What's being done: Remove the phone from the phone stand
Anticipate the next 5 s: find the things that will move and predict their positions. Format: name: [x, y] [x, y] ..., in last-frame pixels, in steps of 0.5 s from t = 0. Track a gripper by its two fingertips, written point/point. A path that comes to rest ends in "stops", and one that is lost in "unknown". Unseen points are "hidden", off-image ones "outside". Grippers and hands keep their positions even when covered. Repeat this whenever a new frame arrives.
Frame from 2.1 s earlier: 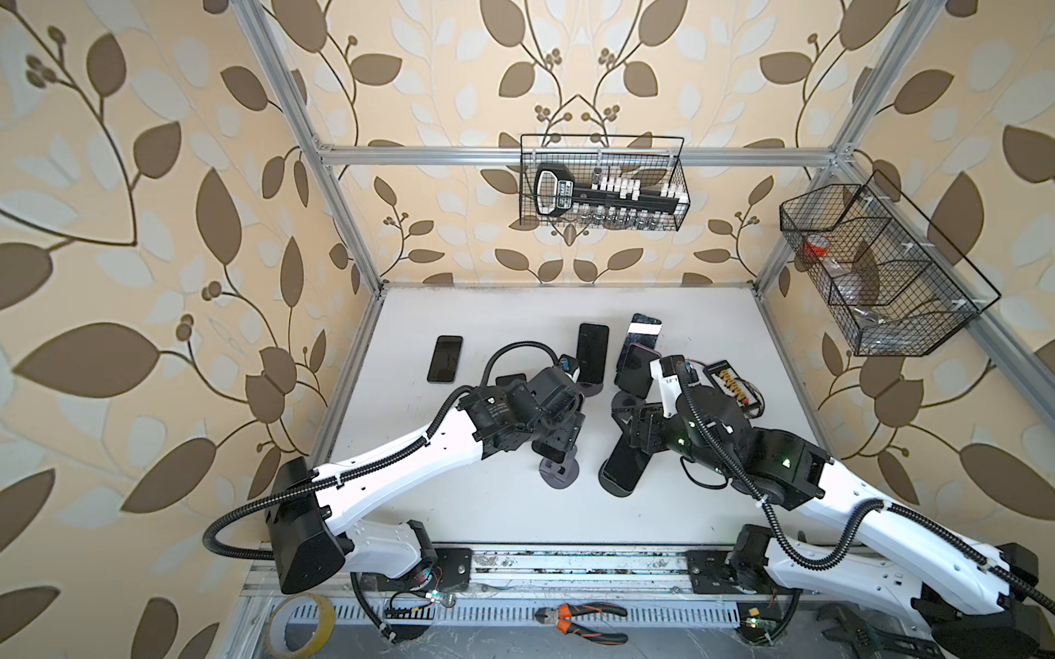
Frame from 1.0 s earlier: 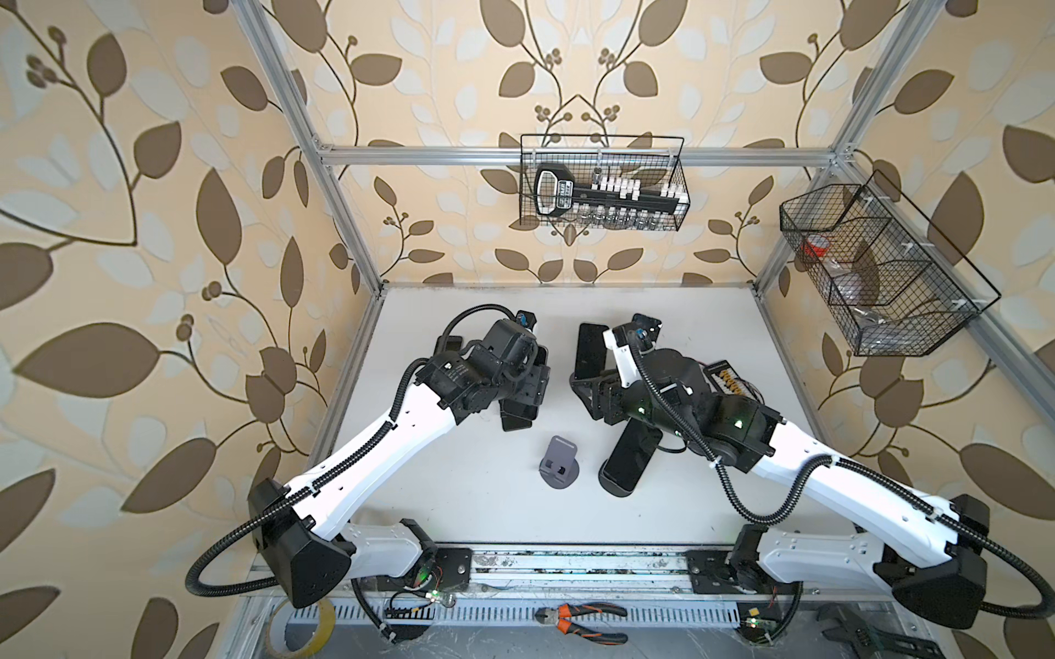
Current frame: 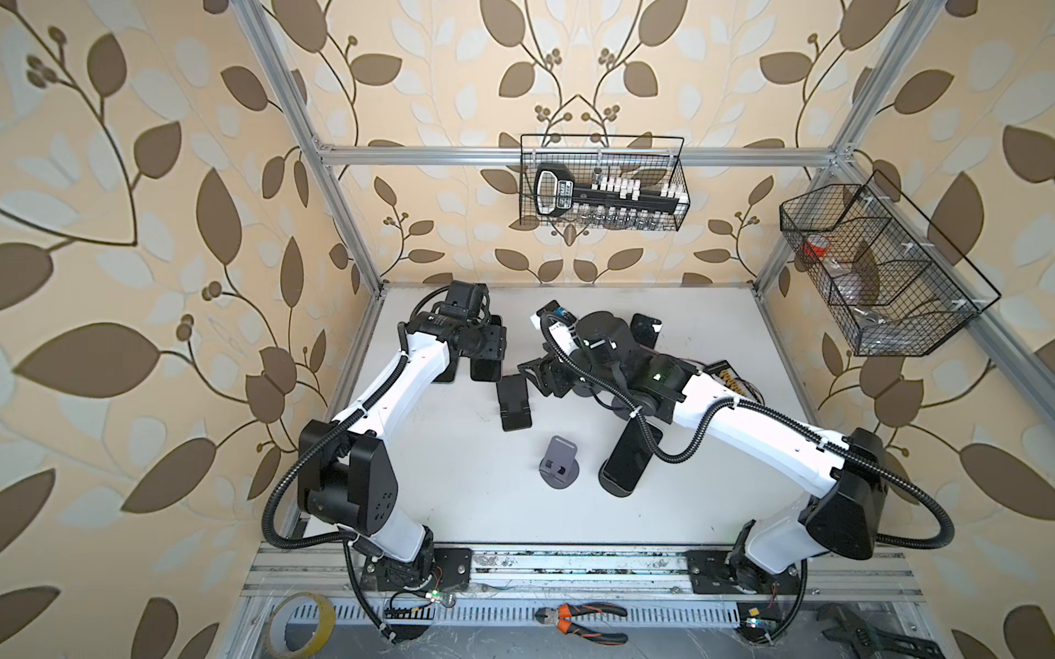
robot's left gripper: [473, 343]/[503, 345] [455, 333]/[483, 331] [461, 343]/[488, 343] [463, 351]/[489, 352] [464, 355]/[490, 357] stops
robot's right gripper: [520, 367]/[543, 348] [500, 370]/[521, 353] stops

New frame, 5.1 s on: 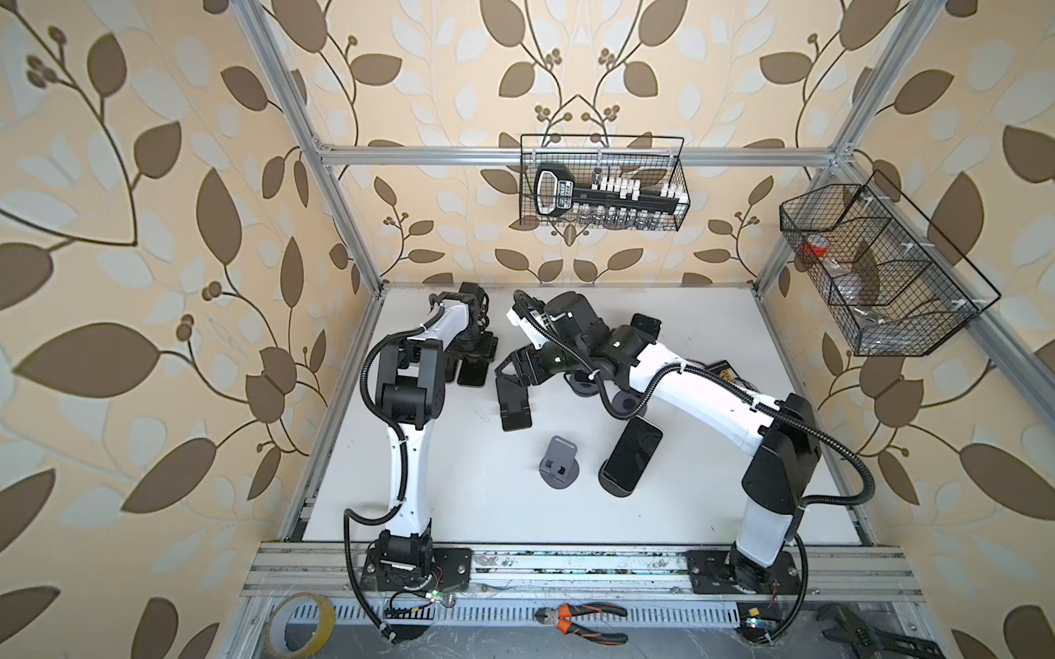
robot's left gripper: [465, 358]/[492, 361] [463, 358]/[491, 360] [462, 355]/[489, 358] [460, 350]/[487, 353] [452, 328]/[482, 330] [451, 329]/[483, 329] [455, 336]/[488, 337] [470, 345]/[503, 348] [489, 355]/[522, 364] [502, 359]/[534, 373] [530, 364]/[560, 383]
robot's right gripper: [497, 372]/[517, 361] [496, 372]/[517, 362] [496, 373]/[517, 363] [496, 374]/[517, 364] [488, 381]/[509, 369] [490, 387]/[512, 373] [502, 407]/[525, 395] [513, 412]/[536, 401] [539, 407]/[565, 400] [561, 397]/[589, 396] [577, 397]/[605, 396]

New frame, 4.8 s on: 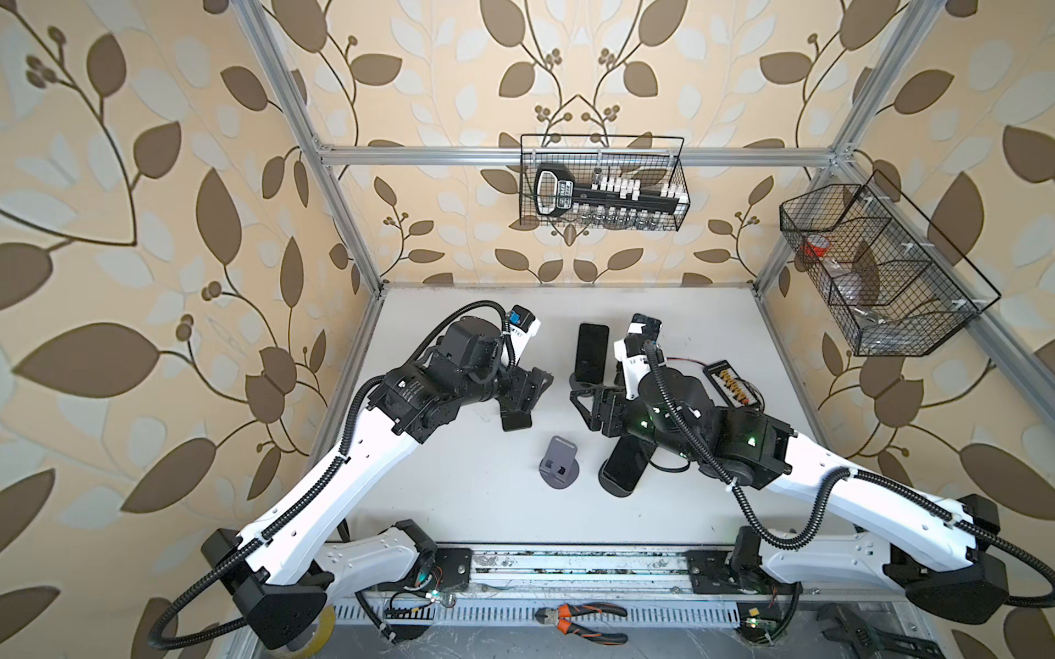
robot's left gripper: [520, 362]/[551, 380] [541, 370]/[571, 391] [550, 366]/[580, 388] [553, 366]/[582, 389] [563, 368]/[591, 391] [586, 382]/[613, 407] [593, 397]/[620, 423] [600, 413]/[627, 441] [609, 420]/[635, 449] [619, 433]/[646, 465] [622, 442]/[654, 479]
robot's right gripper: [572, 396]/[599, 394] [585, 398]/[613, 397] [593, 396]/[623, 395] [606, 394]/[636, 394] [637, 399]/[667, 402] [643, 414]/[674, 417] [647, 419]/[679, 422] [650, 429]/[682, 432] [663, 435]/[695, 439] [676, 445]/[708, 448] [679, 448]/[710, 451]

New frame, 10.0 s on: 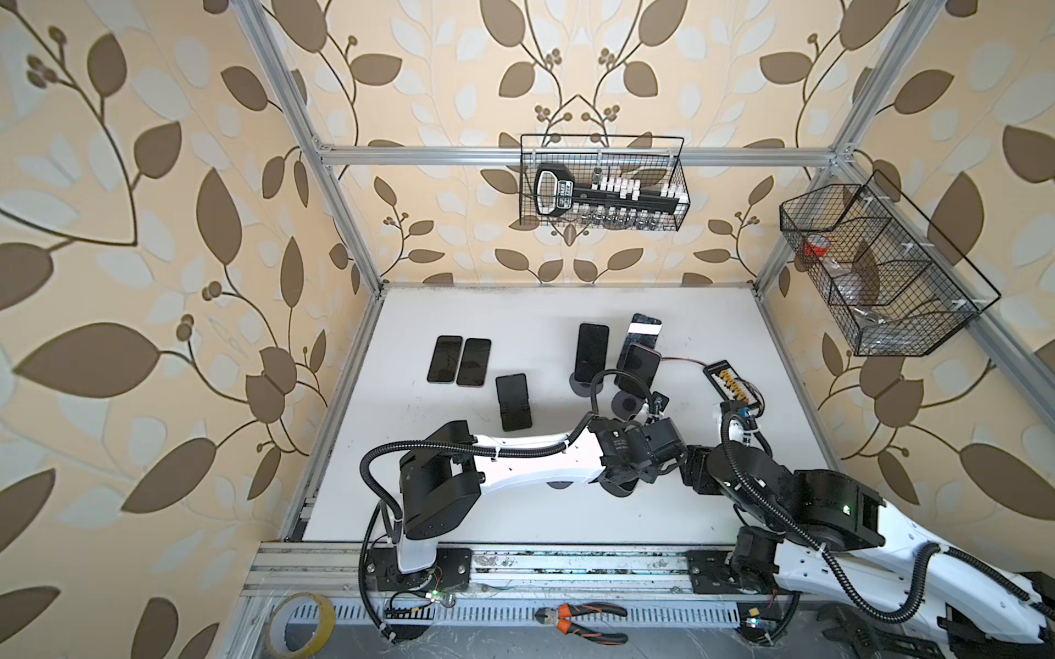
black smartphone: [630, 455] [631, 451] [631, 448] [631, 444] [627, 441] [612, 440] [588, 437] [553, 428] [527, 423] [512, 420] [503, 421]
robot's left gripper: [622, 436]/[653, 455] [622, 436]/[653, 454] [624, 432]/[656, 451] [625, 426]/[658, 444] [621, 416]/[655, 435] [600, 418]/[634, 437] [568, 409]/[604, 425] [533, 399]/[568, 410] [512, 398]/[547, 408] [496, 395]/[531, 403] [488, 398]/[523, 406]
robot's right gripper: [675, 451]/[706, 453] [675, 451]/[706, 453] [675, 451]/[706, 454] [670, 445]/[701, 448] [659, 443]/[689, 445] [639, 439]/[669, 440] [616, 427]/[644, 425] [593, 414]/[621, 411] [580, 412]/[607, 409] [568, 412]/[595, 409] [561, 413]/[587, 410]

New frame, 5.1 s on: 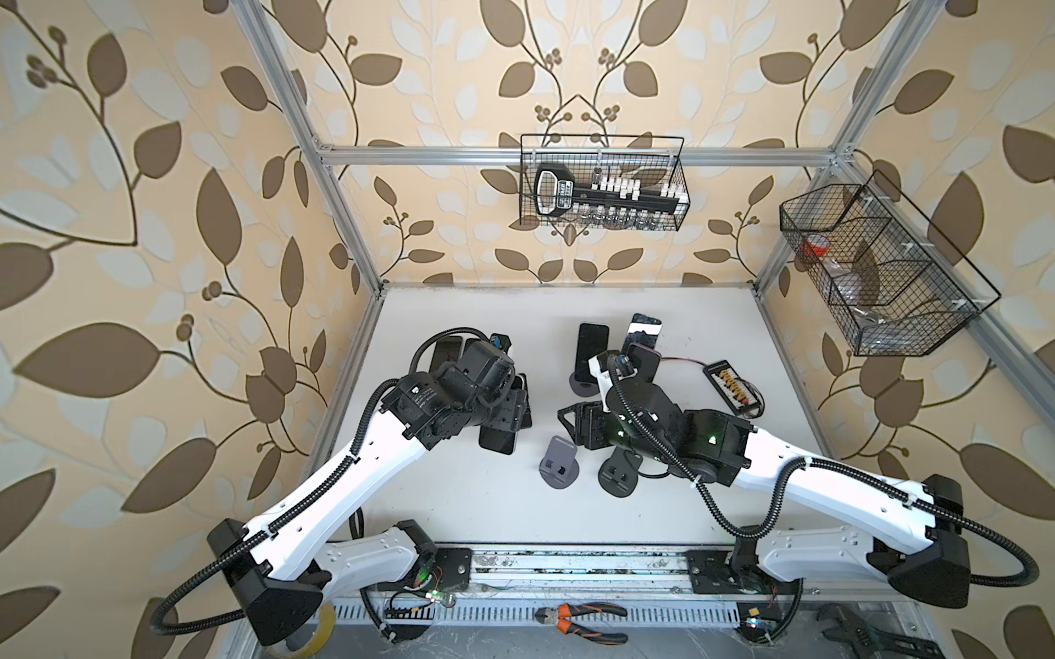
black smartphone: [501, 422] [495, 425] [470, 418] [449, 416] [440, 418] [435, 422] stops
robot's left gripper: [488, 399]/[523, 407] [481, 402]/[515, 410] [455, 399]/[489, 404] [435, 403]/[468, 404] [423, 401]/[455, 402] [427, 411]/[457, 413] [423, 408]/[452, 410] stops
robot's right gripper: [559, 414]/[585, 411] [553, 418]/[578, 415] [546, 421]/[571, 417] [514, 424]/[539, 417] [502, 430]/[526, 421] stops

